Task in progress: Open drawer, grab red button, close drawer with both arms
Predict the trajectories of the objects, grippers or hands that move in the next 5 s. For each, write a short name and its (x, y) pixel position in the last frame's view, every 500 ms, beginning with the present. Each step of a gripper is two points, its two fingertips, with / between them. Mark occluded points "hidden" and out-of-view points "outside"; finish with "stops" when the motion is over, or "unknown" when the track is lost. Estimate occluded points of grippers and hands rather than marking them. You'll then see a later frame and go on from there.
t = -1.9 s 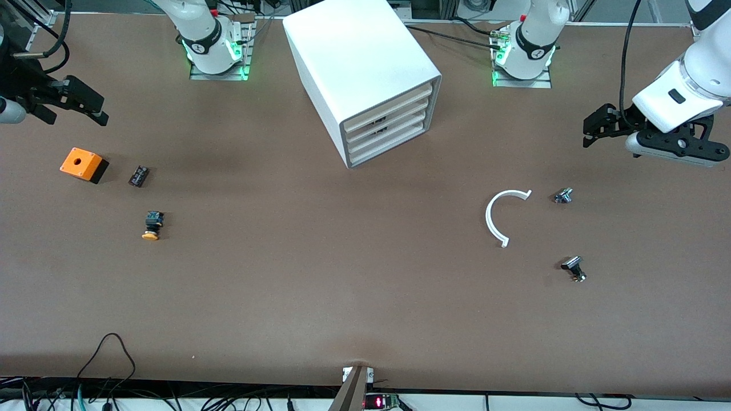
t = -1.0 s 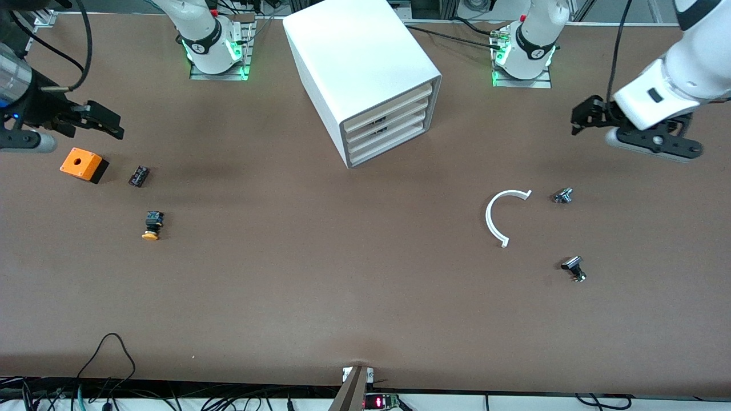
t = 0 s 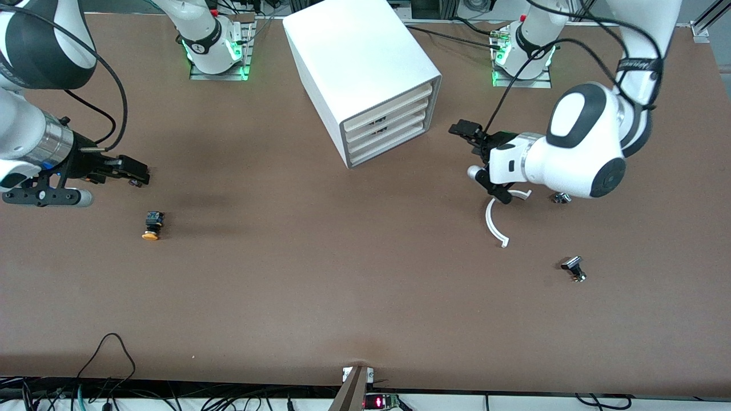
red push button: hidden hidden hidden hidden hidden (382, 136) (397, 162) (403, 174) stops
white drawer: (371, 89) (371, 89) (371, 89) (371, 89) (371, 89) (380, 107) (396, 134) (402, 145) stops
robot's left gripper: (450, 129)/(471, 148) (431, 125)/(440, 145) (420, 117)/(425, 132) (403, 109)/(407, 121) (401, 111)/(401, 114) (411, 128)/(412, 131) (432, 161)/(433, 164) (436, 168)/(439, 178) (467, 166)/(482, 186) (479, 174)/(508, 186) (495, 168)/(533, 177)
robot's right gripper: (106, 180)/(146, 181) (134, 190)/(172, 194) (159, 191)/(196, 199) (182, 188)/(216, 200) (204, 184)/(238, 198) (242, 185)/(272, 206) (287, 181)/(312, 207) (344, 173)/(364, 201) (377, 156)/(396, 184) (392, 158)/(412, 183) (399, 162)/(418, 185)

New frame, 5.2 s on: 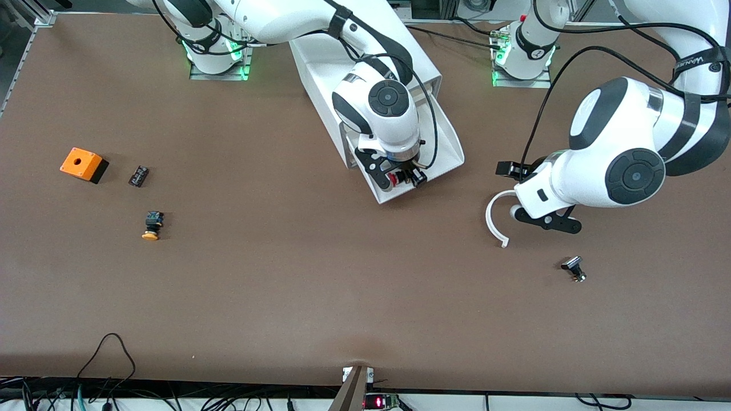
red push button: (403, 174) (395, 182) (377, 198) (305, 214) (232, 229) (186, 237) (180, 234) (184, 232) stops
white drawer: (402, 145) (402, 145) (402, 145) (398, 138) (394, 132) (387, 118) (377, 101) (374, 95) (372, 90) stops
robot's left gripper: (503, 172)/(541, 180) (494, 181)/(532, 186) (459, 208)/(494, 204) (423, 207)/(452, 196) (407, 188)/(436, 179) (393, 167)/(422, 160) (381, 150)/(410, 144) (376, 142)/(405, 135) (374, 138)/(403, 131) (390, 152)/(421, 145) (446, 173)/(482, 170)
robot's right gripper: (403, 166)/(416, 183) (409, 171)/(418, 182) (381, 187)/(391, 199) (304, 209)/(319, 217) (215, 221)/(231, 224) (182, 230)/(197, 231) (176, 231)/(190, 229) (182, 224)/(195, 222) (176, 226)/(197, 223) (152, 234)/(185, 228) (134, 219)/(170, 210)

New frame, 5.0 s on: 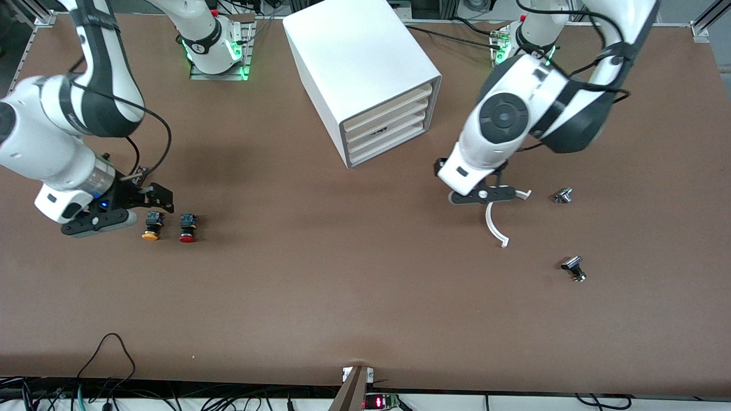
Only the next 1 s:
robot's left gripper: (446, 173)/(482, 170) (533, 174)/(576, 181) (583, 152)/(628, 163)
robot's right gripper: (134, 219)/(170, 210) (105, 190)/(147, 186) (78, 165)/(122, 163)

